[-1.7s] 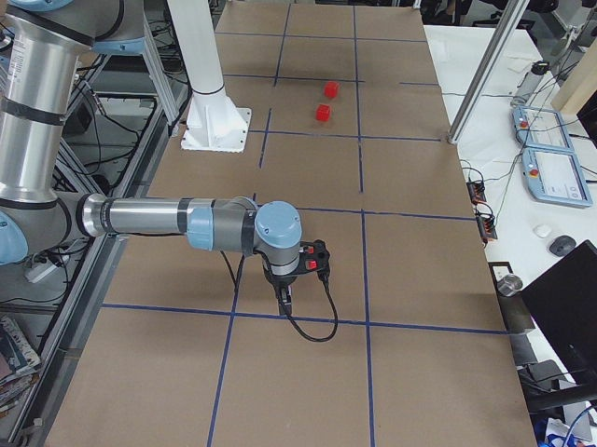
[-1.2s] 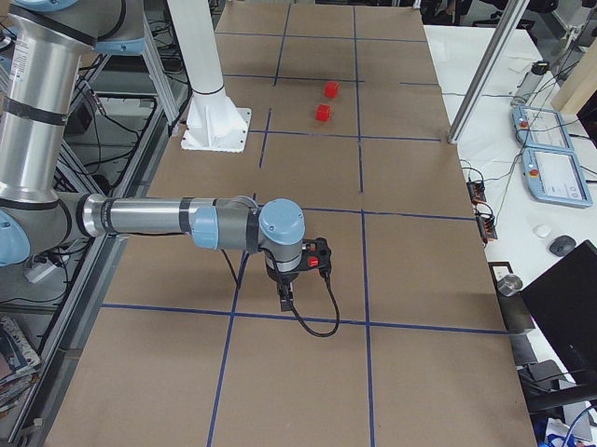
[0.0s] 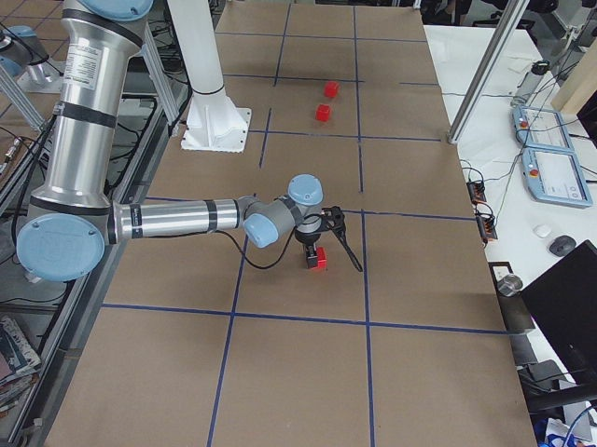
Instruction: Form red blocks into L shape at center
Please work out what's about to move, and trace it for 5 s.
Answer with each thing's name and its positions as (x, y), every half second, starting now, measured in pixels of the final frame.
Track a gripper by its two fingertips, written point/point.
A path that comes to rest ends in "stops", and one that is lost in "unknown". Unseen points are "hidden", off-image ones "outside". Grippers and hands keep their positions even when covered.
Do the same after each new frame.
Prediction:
red block: (317, 259) (317, 260) (316, 260) (319, 247) (324, 226) (324, 171) (320, 141) (315, 130) stops
robot's right gripper: (306, 241)/(311, 265) (309, 244)/(315, 267) (311, 250)/(317, 272) (312, 249)/(317, 266) (321, 221)/(324, 234) (325, 165)/(325, 175) (318, 132)/(316, 141) (313, 128)/(310, 137) stops

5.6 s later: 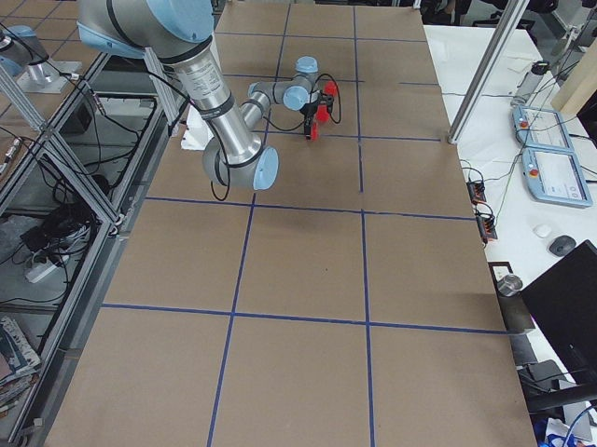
robot's left gripper: outside/(314, 3) outside/(314, 3) outside/(314, 3) outside/(315, 3) outside/(317, 2) outside outside/(334, 6) (343, 20)/(335, 26) (333, 57)/(327, 65) (325, 80)/(320, 90) (326, 94)/(322, 105)
robot's right gripper: (310, 128)/(308, 139) (311, 122)/(309, 136) (313, 115)/(312, 129) (321, 109)/(320, 124) (346, 118)/(346, 134) (357, 162)/(365, 182) (312, 226)/(323, 252) (261, 283)/(266, 316) (264, 282)/(266, 316) (269, 276)/(272, 309) (269, 276)/(272, 309)

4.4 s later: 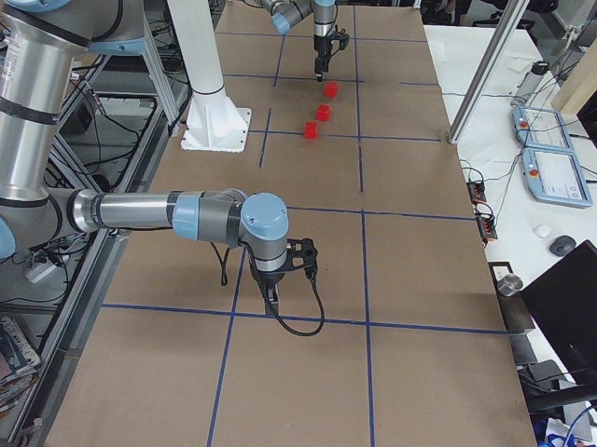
red block: (323, 113) (323, 113) (323, 113) (323, 113) (323, 114) (323, 120) (323, 125) (323, 130) stops
robot's left gripper: (325, 75)/(320, 84) (326, 92)/(322, 102) (325, 100)/(321, 111) (325, 108)/(321, 119) (324, 114)/(323, 121) (326, 115)/(325, 122) (330, 124)/(330, 132) (324, 129)/(325, 138) stops

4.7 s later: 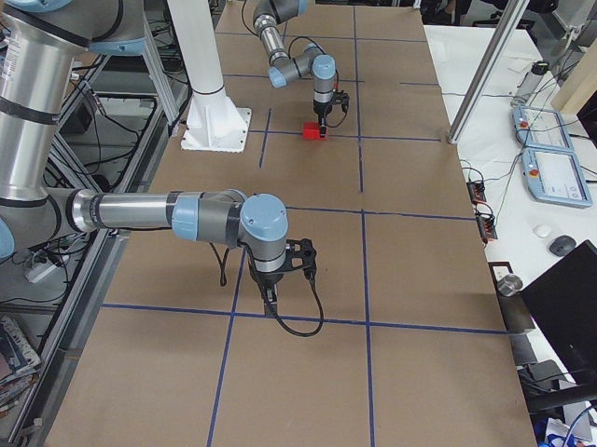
robot's left gripper: (321, 131)/(322, 139) (320, 132)/(320, 140) (320, 131)/(321, 140) (321, 131)/(321, 139) (321, 130)/(321, 140) (322, 126)/(322, 139) (333, 110)/(333, 123) (342, 84)/(339, 94) (342, 78)/(337, 88) (340, 79)/(334, 89) (337, 81)/(332, 91)

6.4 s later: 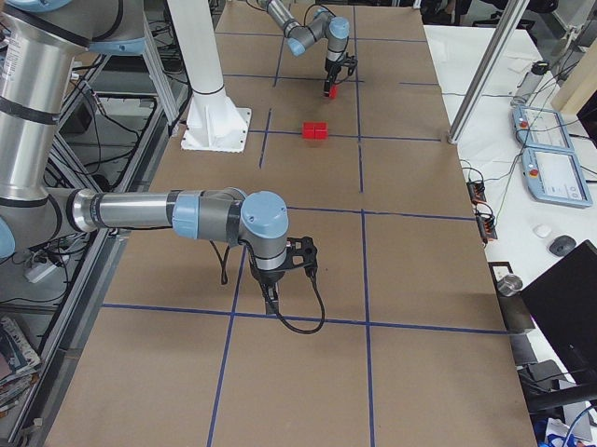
red block: (331, 89) (333, 86) (335, 85) (333, 90) (330, 102) (327, 114) (325, 116) (322, 119) stops
robot's left gripper: (331, 89)/(326, 98) (332, 90)/(329, 96) (333, 82)/(335, 89) (329, 91)/(339, 95) (329, 108)/(341, 108) (319, 120)/(330, 121) (314, 123)/(326, 124) stops

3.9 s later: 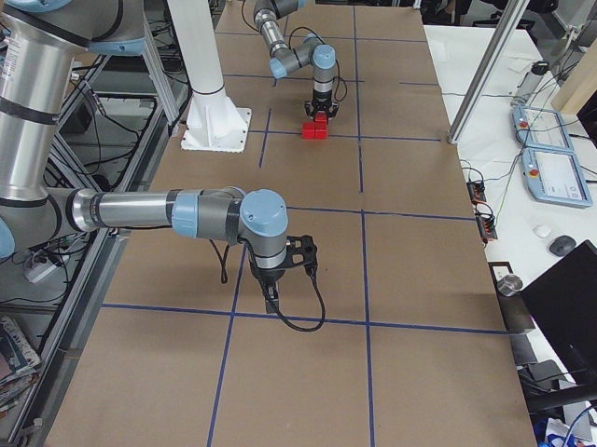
robot's left gripper: (314, 125)/(326, 125) (315, 125)/(327, 125) (315, 125)/(327, 126) (315, 126)/(327, 127) (315, 126)/(327, 127) (312, 124)/(331, 126) (312, 118)/(332, 121) (309, 98)/(328, 103) (317, 75)/(332, 83) (324, 51)/(329, 60) (335, 24)/(331, 33)

